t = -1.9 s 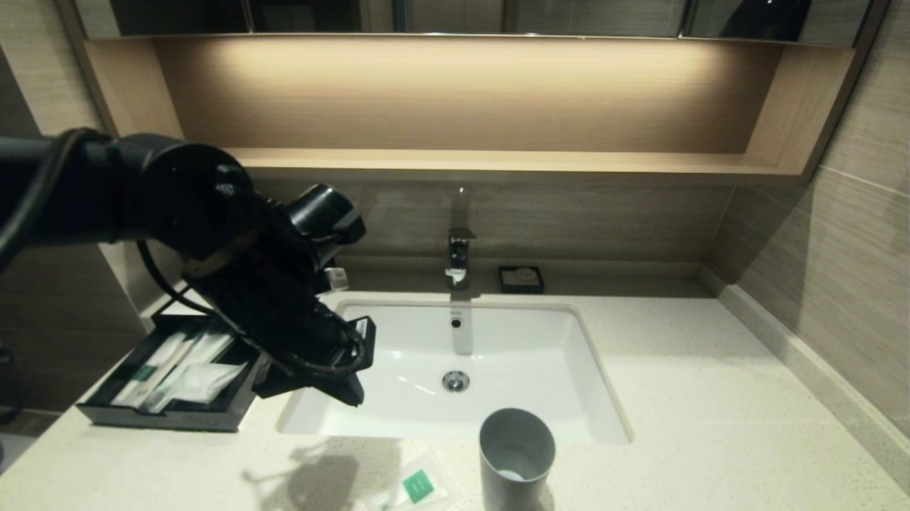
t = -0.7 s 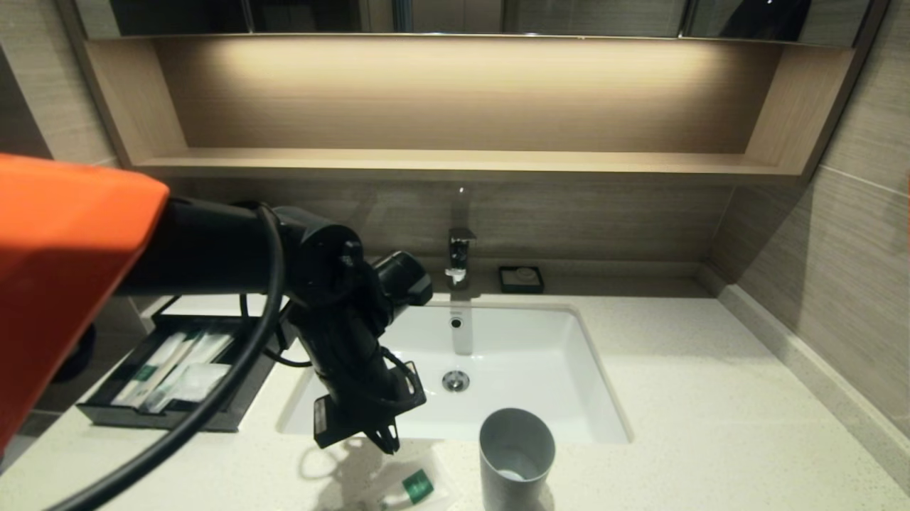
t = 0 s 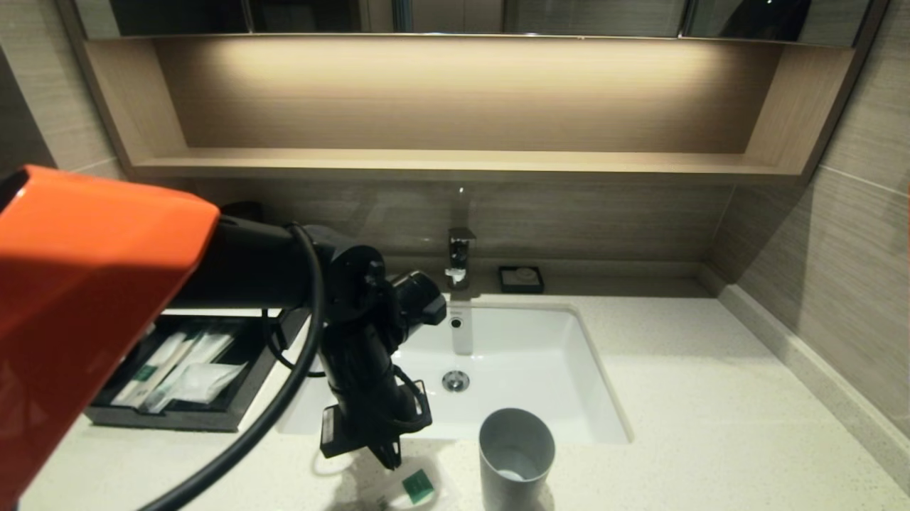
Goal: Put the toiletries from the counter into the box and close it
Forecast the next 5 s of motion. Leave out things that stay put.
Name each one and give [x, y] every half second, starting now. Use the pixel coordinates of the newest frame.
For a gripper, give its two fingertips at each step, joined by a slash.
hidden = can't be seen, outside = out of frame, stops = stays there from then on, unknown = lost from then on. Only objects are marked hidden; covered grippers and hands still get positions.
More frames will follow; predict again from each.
clear toiletry packet with green label: [409, 491] [409, 491] [409, 491] [409, 491] [409, 491] [409, 491] [408, 491] [394, 496] stops
robot's left gripper: [391, 461]/[393, 461] [395, 468]/[397, 468] [383, 475]/[409, 470] [365, 478]/[429, 470] [354, 480]/[431, 473] [351, 481]/[433, 474] [350, 482]/[432, 475] [377, 480]/[406, 478] [391, 479]/[393, 479] [397, 469]/[399, 469] [383, 481]/[409, 481]

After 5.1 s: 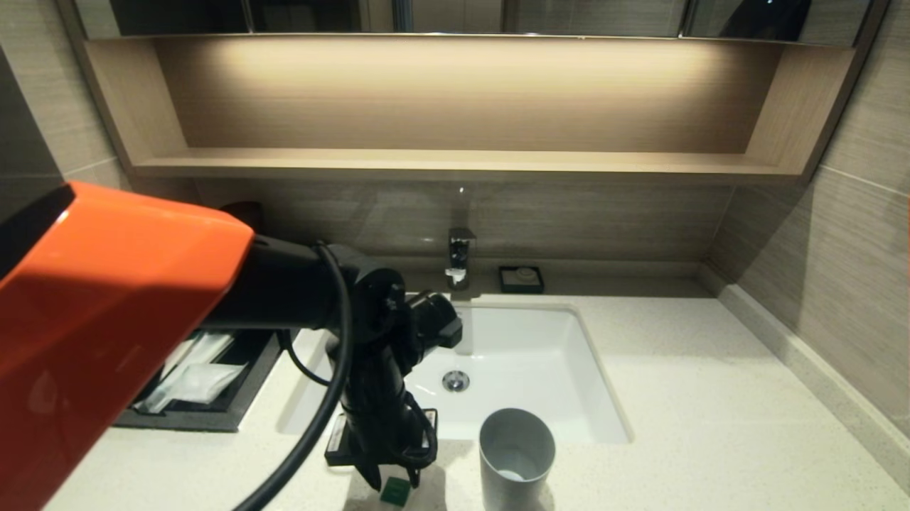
clear toiletry packet with green label: [391, 497] [391, 497] [391, 497] [391, 497] [387, 498] [384, 499] [383, 500] [366, 476] [312, 417] [260, 372] [229, 354]
robot's left gripper: [379, 481]/[413, 481] [360, 484]/[427, 486] [354, 485]/[431, 490] [351, 487]/[433, 492] [349, 485]/[431, 491] [370, 485]/[406, 488] [386, 486]/[388, 487] [381, 464]/[383, 464] [313, 385]/[314, 385] [260, 345]/[262, 345] [233, 327]/[235, 326]

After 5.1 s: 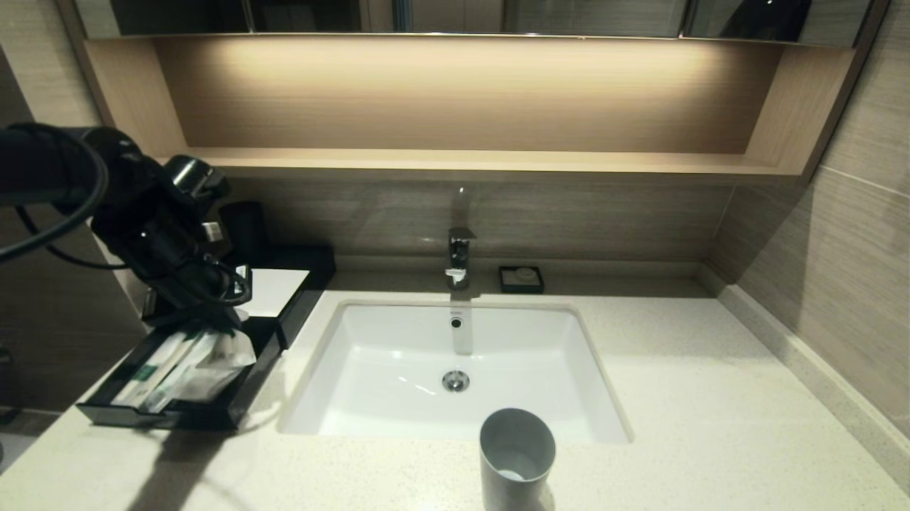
clear toiletry packet with green label: [225, 352] [209, 364] [208, 370] [213, 373] [218, 375] [221, 376] [221, 370] stops
robot's left gripper: [230, 329]/[232, 328] [209, 342]/[211, 341] [210, 349]/[212, 349] [215, 352]/[216, 352] [219, 359]/[220, 358] [221, 360]/[227, 360] [202, 362]/[247, 358] [176, 341]/[240, 336] [148, 345]/[199, 342] [157, 402]/[159, 402] [151, 427]/[153, 427]

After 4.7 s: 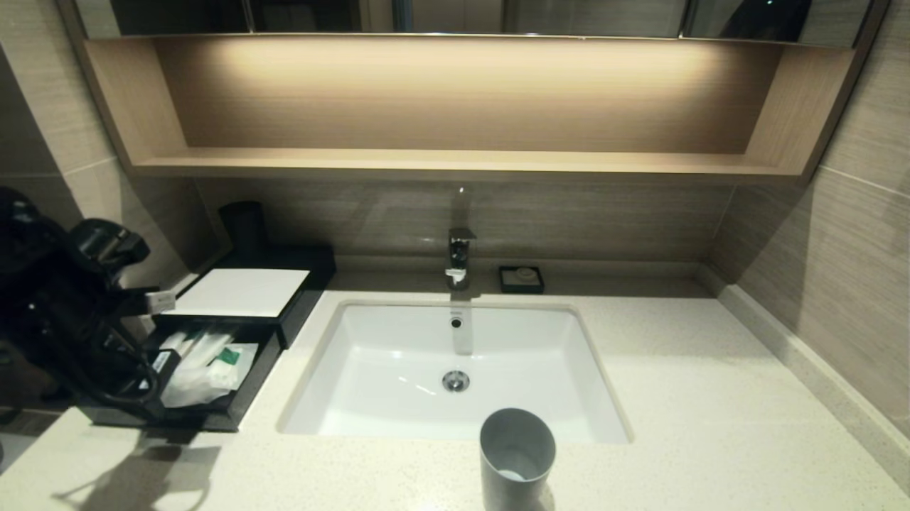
robot's left gripper: [155, 418]/[157, 418] [145, 426]/[147, 426] [127, 433]/[130, 433] [124, 445]/[127, 445] [121, 452]/[123, 452] [129, 435]/[132, 435] [134, 438]/[137, 438] [149, 439]/[151, 439] [170, 449]/[172, 449] [185, 451]/[187, 451] [190, 440]/[192, 440]

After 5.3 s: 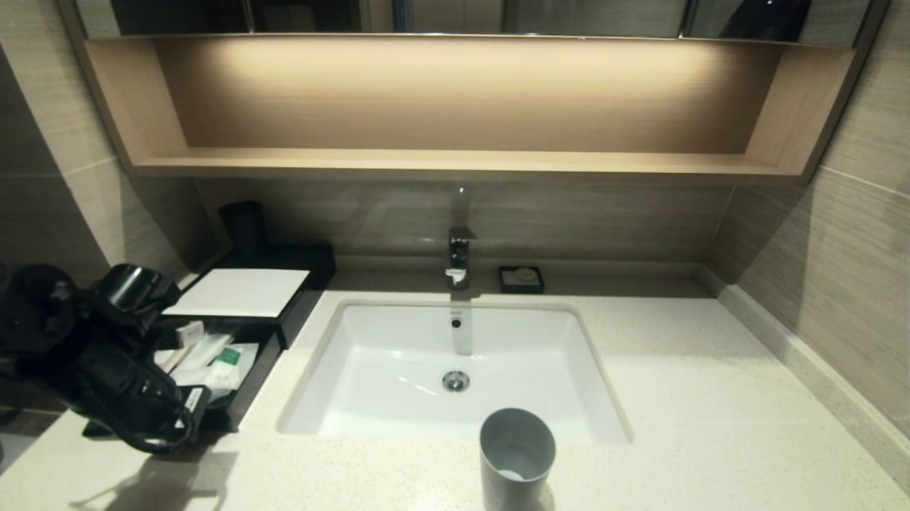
clear toiletry packet with green label: [222, 368] [222, 368] [223, 366] [226, 362] [231, 355] [237, 347] [242, 340] [246, 333] hidden hidden hidden
black box drawer: [186, 375] [186, 375] [186, 374] [190, 369] [196, 361] [204, 352] [211, 343] [218, 334] [224, 326] [230, 320] [234, 315]
robot's left gripper: [188, 441]/[190, 441] [193, 439]/[196, 439] [198, 429]/[200, 429] [199, 413]/[201, 413] [203, 406]/[204, 406] [210, 393]/[212, 393] [217, 382]/[219, 382] [222, 366]/[224, 366] [227, 357]/[229, 357] [233, 348]/[235, 348] [238, 339]/[239, 339]

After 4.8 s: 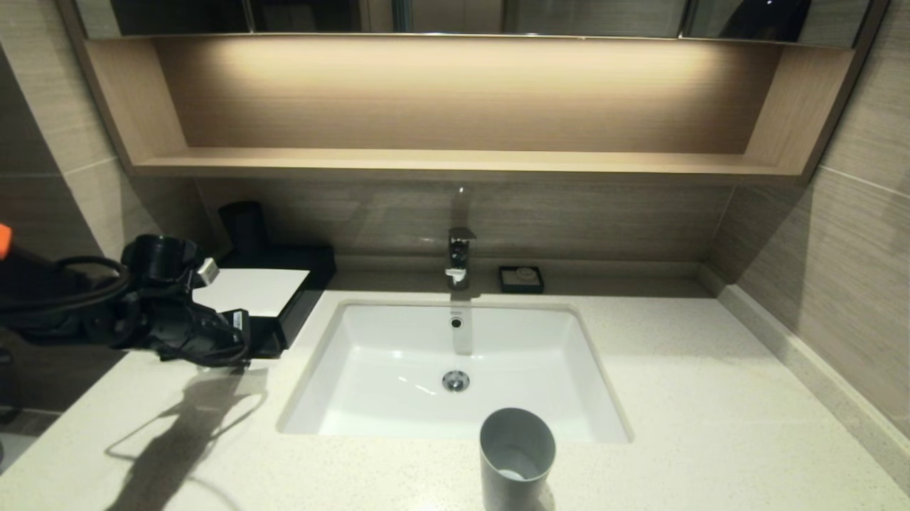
robot's left gripper: [236, 342]/[238, 342] [240, 337]/[241, 336] [242, 332]/[243, 331] [243, 332]/[245, 332] [239, 336]/[240, 335] [226, 335]/[228, 335] [274, 316]/[275, 316] [313, 291]/[315, 290] [330, 297]/[331, 296] [382, 301]/[384, 300] [415, 334]/[420, 333]

